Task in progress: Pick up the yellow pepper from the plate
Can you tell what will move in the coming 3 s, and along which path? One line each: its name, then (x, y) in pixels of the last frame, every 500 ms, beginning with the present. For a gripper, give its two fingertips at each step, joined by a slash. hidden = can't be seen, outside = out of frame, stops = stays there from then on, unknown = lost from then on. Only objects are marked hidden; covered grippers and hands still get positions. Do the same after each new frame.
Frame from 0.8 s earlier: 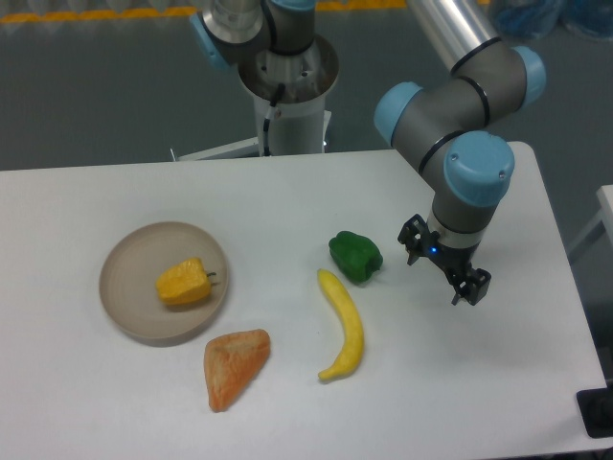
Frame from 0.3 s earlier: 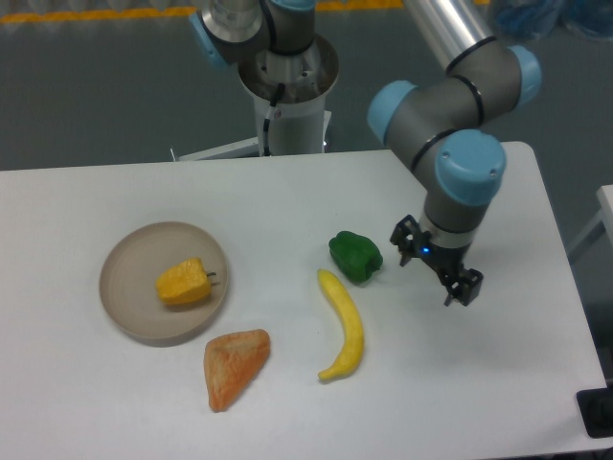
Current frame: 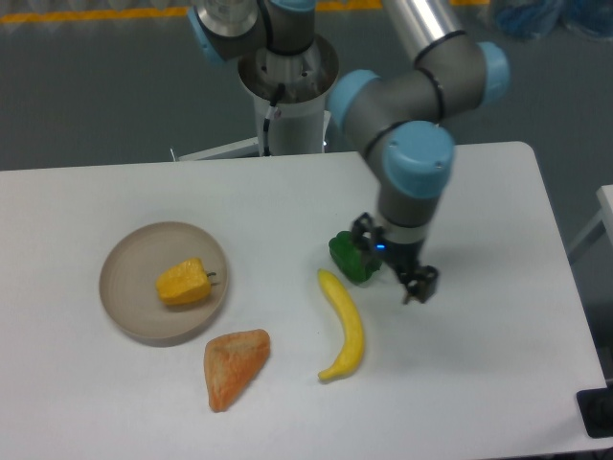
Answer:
yellow pepper: (185, 282) (185, 282) (185, 282) (183, 283) (229, 284) (287, 284) (391, 280)
gripper: (414, 297)/(372, 262) (276, 293)/(240, 257) (201, 284)/(176, 245) (195, 295)/(172, 256) (186, 285)/(181, 276) (258, 288)/(253, 283) (397, 278)/(391, 274)

